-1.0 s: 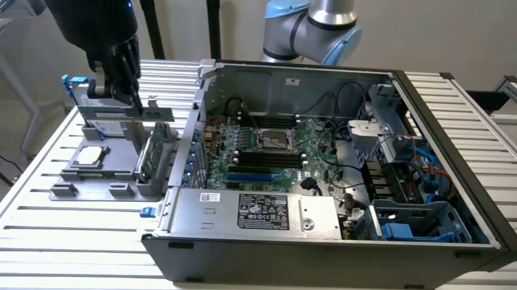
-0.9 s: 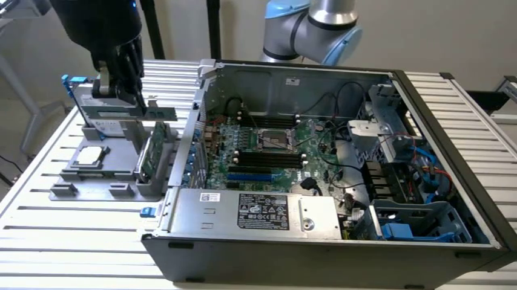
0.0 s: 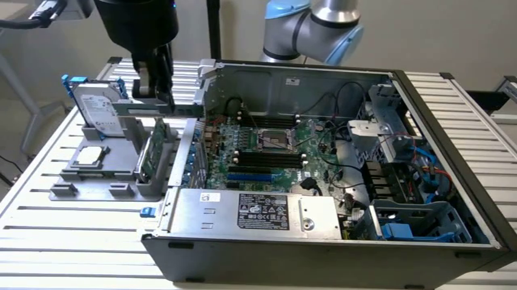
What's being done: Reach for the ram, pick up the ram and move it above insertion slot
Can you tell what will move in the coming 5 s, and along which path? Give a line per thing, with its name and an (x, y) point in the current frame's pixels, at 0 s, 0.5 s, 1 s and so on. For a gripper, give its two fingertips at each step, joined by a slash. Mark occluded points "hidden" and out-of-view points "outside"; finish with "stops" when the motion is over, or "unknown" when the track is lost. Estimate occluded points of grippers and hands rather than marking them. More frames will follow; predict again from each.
green RAM stick: (158, 110) (174, 109) (190, 108) (206, 107) (220, 107) (234, 108) (248, 107) (260, 106) (265, 103) (269, 99) (272, 96)
gripper: (170, 110)/(170, 111) (186, 108)/(186, 110) (202, 107)/(202, 109) (217, 107)/(218, 109) (233, 107)/(233, 109) (248, 108)/(248, 109) (263, 108)/(263, 109) (275, 106)/(275, 107) (280, 103)/(280, 104) (283, 100)/(283, 101) (285, 96)/(285, 98)

